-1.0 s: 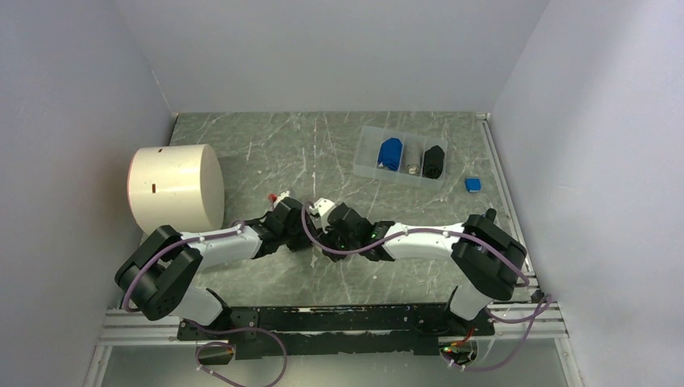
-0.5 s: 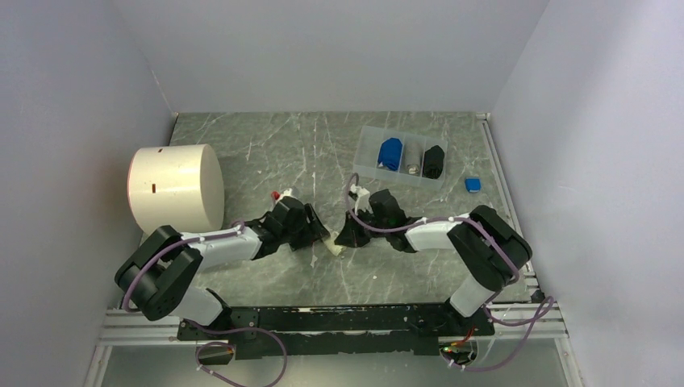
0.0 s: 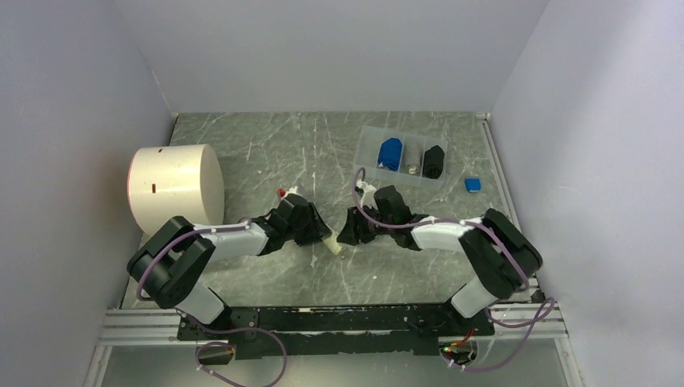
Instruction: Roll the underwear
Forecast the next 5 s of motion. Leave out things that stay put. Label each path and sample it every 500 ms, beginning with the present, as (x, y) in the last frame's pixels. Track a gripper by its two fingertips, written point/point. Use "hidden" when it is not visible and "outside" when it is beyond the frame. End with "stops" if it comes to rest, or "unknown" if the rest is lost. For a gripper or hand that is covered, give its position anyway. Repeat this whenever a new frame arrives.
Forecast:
cream underwear: (332, 244) hidden (341, 228) (337, 236) (337, 237) (334, 228) (329, 217) hidden hidden hidden hidden
robot's left gripper: (320, 237)/(331, 232) (321, 236)/(332, 231) (322, 233)/(337, 226) (330, 224)/(340, 220) (328, 227)/(339, 223) (320, 224)/(334, 217) (284, 222)/(303, 211) (269, 218)/(291, 210) (264, 220)/(285, 212) stops
robot's right gripper: (337, 240)/(345, 236) (326, 245)/(334, 239) (348, 231)/(350, 230) (346, 236)/(355, 232) (334, 236)/(353, 230) (328, 238)/(340, 234) (338, 226)/(345, 223) (360, 152)/(367, 152) (362, 152)/(368, 152) (371, 149)/(377, 149) (368, 154)/(373, 155)

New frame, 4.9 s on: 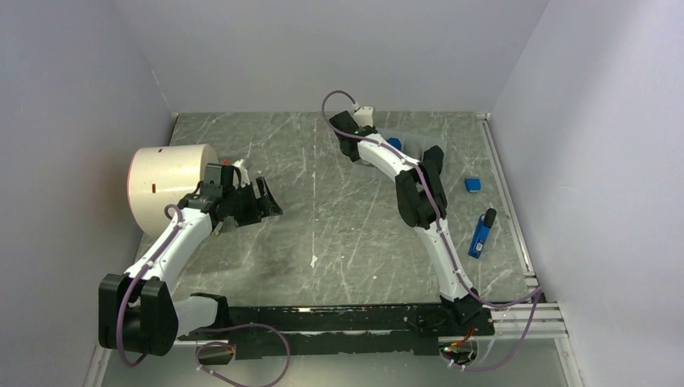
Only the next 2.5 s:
robot's left gripper: (262, 219)/(281, 212) (262, 220)/(282, 213) (263, 221)/(283, 213) (244, 194)/(268, 188) (206, 180)/(237, 171) (203, 189)/(236, 179)
robot's right gripper: (368, 154)/(373, 154) (360, 149)/(376, 150) (358, 146)/(373, 147) (369, 139)/(393, 141) (376, 164)/(407, 163) (372, 177)/(401, 172)

